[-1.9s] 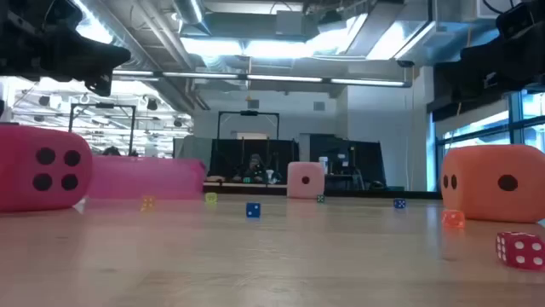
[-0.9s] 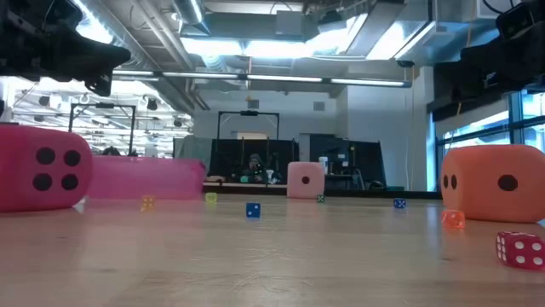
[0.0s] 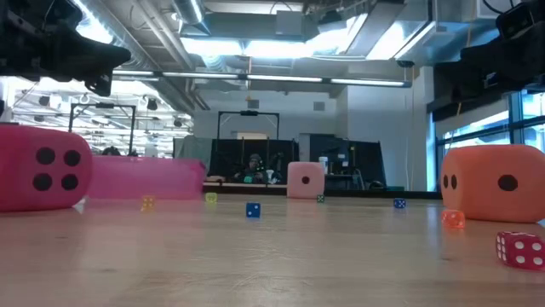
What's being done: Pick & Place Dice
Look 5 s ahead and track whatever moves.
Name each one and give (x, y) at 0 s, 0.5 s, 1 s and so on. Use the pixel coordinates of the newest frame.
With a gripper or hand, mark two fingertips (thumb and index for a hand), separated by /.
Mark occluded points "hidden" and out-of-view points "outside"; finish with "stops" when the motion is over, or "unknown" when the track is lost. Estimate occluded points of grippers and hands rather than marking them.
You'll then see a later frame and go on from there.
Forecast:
robot's left gripper: (128, 70)/(127, 70) (128, 70)/(127, 69) (126, 64)/(125, 63) (134, 53)/(134, 53) (137, 26)/(123, 8) (151, 57)/(137, 38) (159, 42)/(148, 24) (160, 40)/(141, 20) (161, 72)/(136, 56) (126, 88)/(79, 61) (92, 124)/(27, 108)

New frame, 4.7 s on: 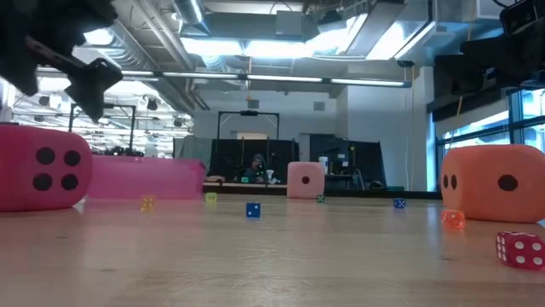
robot's left gripper: (93, 116)/(27, 91) (84, 130)/(15, 115) (78, 133)/(7, 121) (68, 132)/outside (72, 142)/(0, 138) (74, 130)/(18, 122) (71, 129)/(18, 114) (74, 132)/(28, 127) (69, 134)/(17, 126) (72, 127)/(21, 119) (72, 140)/(13, 143)

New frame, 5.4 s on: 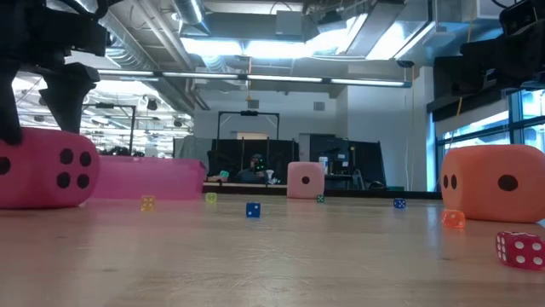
large hot pink foam die: (42, 168) (43, 169) (46, 167) (48, 164) (45, 167) (44, 168) (46, 166) (76, 147) (148, 102) (158, 107) (169, 115)
robot's left gripper: (72, 138)/(14, 141) (68, 137)/(14, 137) (75, 129)/(31, 122) (69, 143)/(26, 138) (72, 135)/(28, 125) (63, 143)/(18, 135) (68, 153)/(26, 144) (86, 137)/(33, 123) (153, 84)/(145, 98) (155, 91)/(160, 108) (163, 107)/(162, 118)
robot's right gripper: (461, 49)/(435, 61) (461, 49)/(435, 61) (461, 49)/(435, 61) (461, 49)/(435, 62) (461, 49)/(435, 62) (461, 49)/(435, 62) (461, 49)/(435, 62) (461, 49)/(435, 61) (461, 40)/(435, 52) (427, 50)/(423, 61) (423, 30)/(422, 36)

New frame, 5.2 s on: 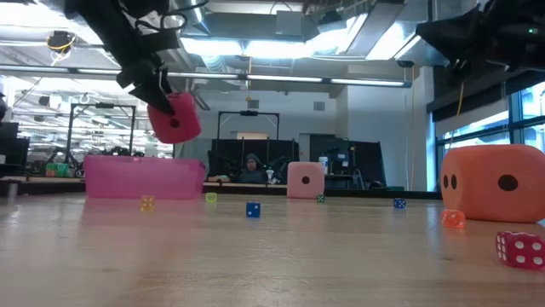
large hot pink foam die: (174, 118) (165, 124) (167, 126) (168, 127) (161, 127) (153, 143) (161, 170) (169, 174) stops
robot's left gripper: (175, 104)/(172, 114) (163, 110)/(164, 121) (167, 112)/(165, 122) (173, 115)/(168, 118) (169, 114)/(168, 121) (179, 111)/(177, 113) (169, 112)/(169, 120) (172, 112)/(169, 118) (168, 124)/(166, 134) (159, 127)/(160, 150) (167, 132)/(171, 149)
robot's right gripper: (415, 28)/(414, 30) (333, 40)/(333, 40) (222, 78)/(223, 78) (183, 92)/(183, 92) (180, 115)/(180, 115) (172, 100)/(172, 100) (181, 120)/(181, 120) (235, 90)/(235, 90) (330, 64)/(330, 64) (354, 81)/(354, 81) (347, 77)/(347, 77)

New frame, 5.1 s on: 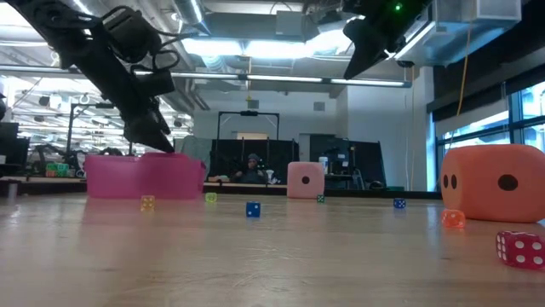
large hot pink foam die: (166, 174) (166, 174) (169, 174) (172, 175) (170, 176) (168, 175) (157, 173) stops
robot's left gripper: (169, 132)/(171, 150) (158, 135)/(152, 158) (170, 146)/(169, 167) (175, 141)/(177, 164) (172, 118)/(176, 144) (164, 137)/(167, 161) (154, 121)/(159, 148) (167, 108)/(178, 131) (210, 100)/(212, 106) (220, 91)/(207, 88) (227, 80)/(224, 77)
robot's right gripper: (346, 78)/(346, 78) (346, 79)/(346, 79) (345, 79)/(346, 79) (345, 79)/(345, 79) (344, 80)/(344, 80) (344, 80)/(344, 80) (343, 80)/(344, 80) (340, 89)/(342, 90) (334, 139)/(339, 131) (361, 138)/(367, 127) (395, 99)/(402, 100)

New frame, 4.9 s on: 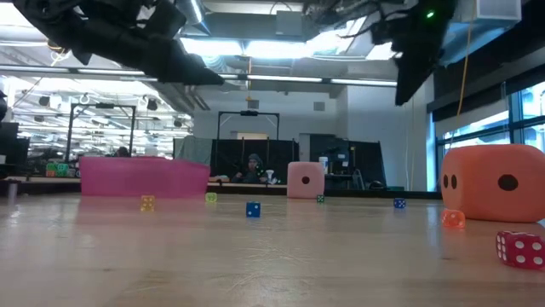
pale pink foam die: (306, 180) (306, 180) (306, 180) (306, 179) (306, 180) (304, 179) (297, 176) (257, 154) (213, 132) (188, 134) (187, 150)
black handheld device: hidden hidden hidden (227, 32) (213, 45) (183, 45) (134, 21) hidden hidden hidden hidden
human hand: outside outside outside (268, 17)/(234, 4) (239, 41)/(214, 14) (177, 43)/(171, 13) outside outside outside outside outside
robot's left gripper: (224, 79)/(220, 78) (259, 104)/(265, 100) (307, 138)/(316, 136) (302, 160)/(308, 157) (300, 169)/(306, 168) (296, 173)/(302, 172) (285, 175)/(289, 173) (274, 151)/(276, 147) (207, 111)/(203, 106) (187, 131)/(181, 134) (184, 137)/(183, 144)
robot's right gripper: (398, 105)/(404, 102) (411, 118)/(420, 123) (405, 136)/(415, 140) (404, 135)/(415, 141) (404, 135)/(415, 141) (405, 135)/(416, 142) (405, 136)/(416, 142) (405, 135)/(416, 142) (398, 129)/(406, 138) (341, 98)/(353, 110) (313, 114)/(318, 117)

